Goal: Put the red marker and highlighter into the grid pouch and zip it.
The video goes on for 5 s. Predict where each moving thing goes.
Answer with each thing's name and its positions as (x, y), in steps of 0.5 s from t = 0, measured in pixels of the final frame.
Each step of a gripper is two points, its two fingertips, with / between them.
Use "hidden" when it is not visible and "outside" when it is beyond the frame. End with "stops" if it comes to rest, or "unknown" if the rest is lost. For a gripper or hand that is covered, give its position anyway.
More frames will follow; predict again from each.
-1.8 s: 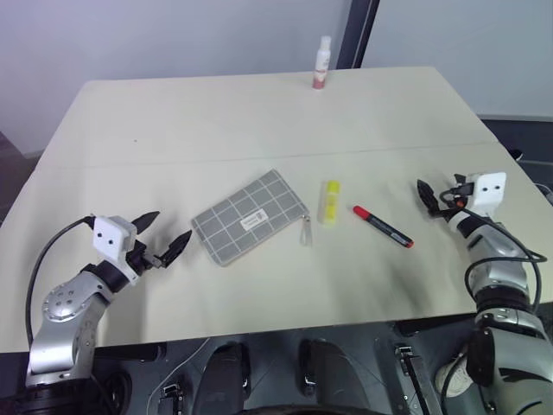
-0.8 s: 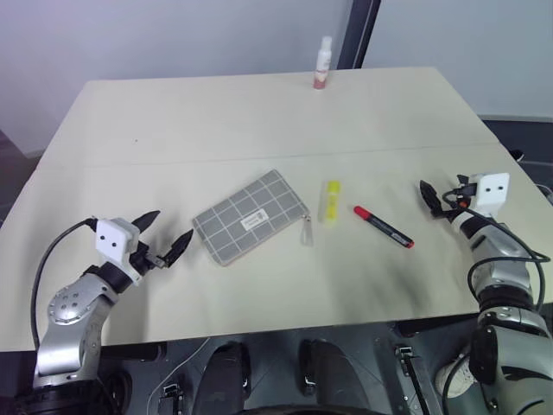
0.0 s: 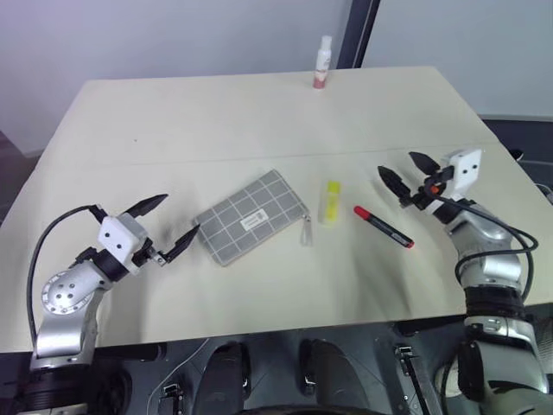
gray grid zipper pouch: (250, 217) (250, 217) (249, 214) (248, 211) (247, 209) (249, 206) (247, 205) (249, 201) (253, 200) (254, 197) (255, 194)
left gripper: (168, 195)/(200, 224) (187, 226)/(206, 264) (205, 227)/(215, 251) (223, 228)/(223, 238) (231, 229)/(226, 234) (228, 223)/(225, 229) (225, 221)/(223, 228) (229, 220)/(227, 227) (234, 215)/(231, 223) (236, 211)/(234, 219) (239, 207)/(236, 215)
right gripper: (378, 166)/(409, 152) (295, 177)/(302, 182) (291, 187)/(297, 190) (287, 196)/(292, 198) (286, 197)/(296, 191) (293, 219)/(315, 203) (294, 218)/(305, 211) (270, 218)/(277, 213) (249, 229)/(254, 222) (252, 240)/(257, 219) (255, 250)/(261, 216)

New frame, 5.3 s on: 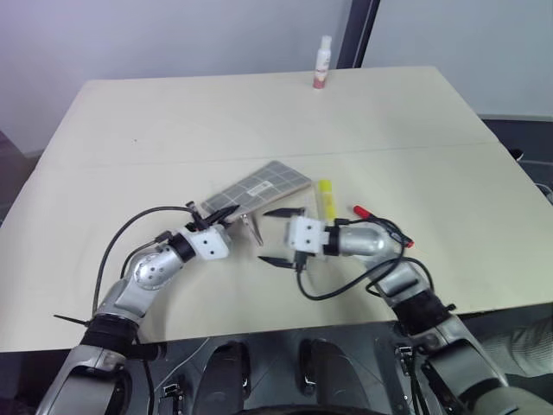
gray grid zipper pouch: (256, 192) (245, 188) (245, 190) (248, 191) (251, 187) (258, 184) (268, 190) (273, 203) stops
yellow highlighter: (327, 201) (327, 201) (327, 201) (322, 201) (321, 193) (320, 191) (305, 203) (289, 214) hidden hidden hidden
left gripper: (240, 205)/(238, 213) (224, 201)/(223, 209) (225, 205)/(225, 213) (229, 206)/(228, 214) (228, 201)/(228, 209) (229, 199)/(231, 206) (240, 205)/(238, 214) (250, 216)/(245, 227) (249, 216)/(245, 227) (250, 216)/(246, 226) (253, 217)/(249, 227)
right gripper: (257, 257)/(263, 214) (330, 207)/(361, 188) (310, 217)/(340, 201) (308, 217)/(330, 208) (328, 210)/(340, 201) (332, 211)/(343, 199) (317, 218)/(324, 204) (295, 223)/(299, 207) (289, 230)/(302, 200) (331, 235)/(354, 204) (377, 237)/(402, 217)

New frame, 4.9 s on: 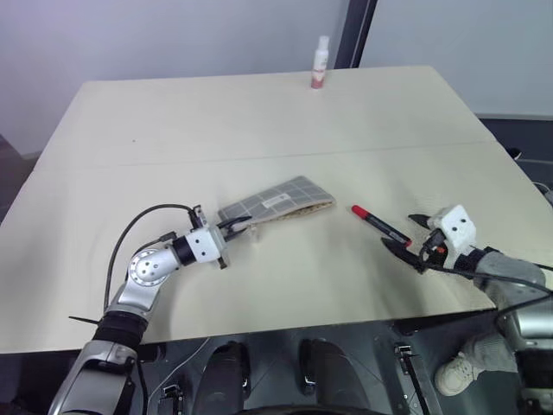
gray grid zipper pouch: (276, 202) (277, 204) (282, 205) (289, 208) (292, 212) (300, 202) (299, 198) (300, 196) (298, 196) (292, 197) (287, 198)
black marker with red cap: (383, 227) (360, 219) (333, 222) (317, 222) (296, 215) (288, 207) hidden hidden hidden hidden hidden
left gripper: (252, 217)/(249, 227) (254, 218)/(250, 228) (258, 216)/(254, 226) (266, 214)/(260, 226) (273, 214)/(268, 225) (269, 206)/(267, 214) (273, 203)/(271, 211) (278, 203)/(275, 212) (278, 204)/(275, 213) (272, 208)/(268, 217) (265, 212)/(261, 221)
right gripper: (380, 238)/(408, 216) (365, 232)/(377, 219) (340, 233)/(343, 223) (321, 227)/(317, 217) (289, 220)/(296, 213) (315, 232)/(330, 192) (297, 233)/(312, 201) (269, 241)/(283, 217) (271, 238)/(283, 219) (306, 222)/(313, 211) (341, 207)/(343, 203)

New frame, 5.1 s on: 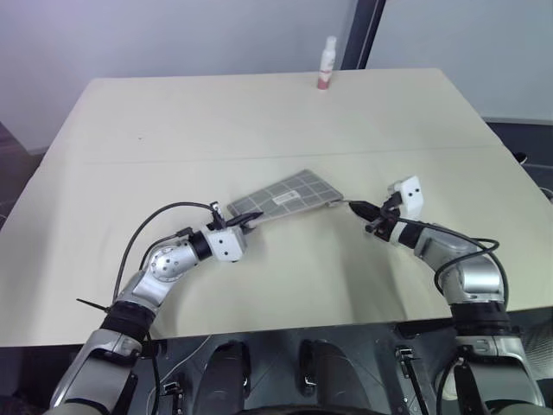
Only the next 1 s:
left gripper: (264, 213)/(259, 221) (256, 200)/(267, 225) (199, 204)/(224, 229)
right gripper: (348, 204)/(349, 201) (351, 217)/(363, 203) (370, 228)/(392, 205)

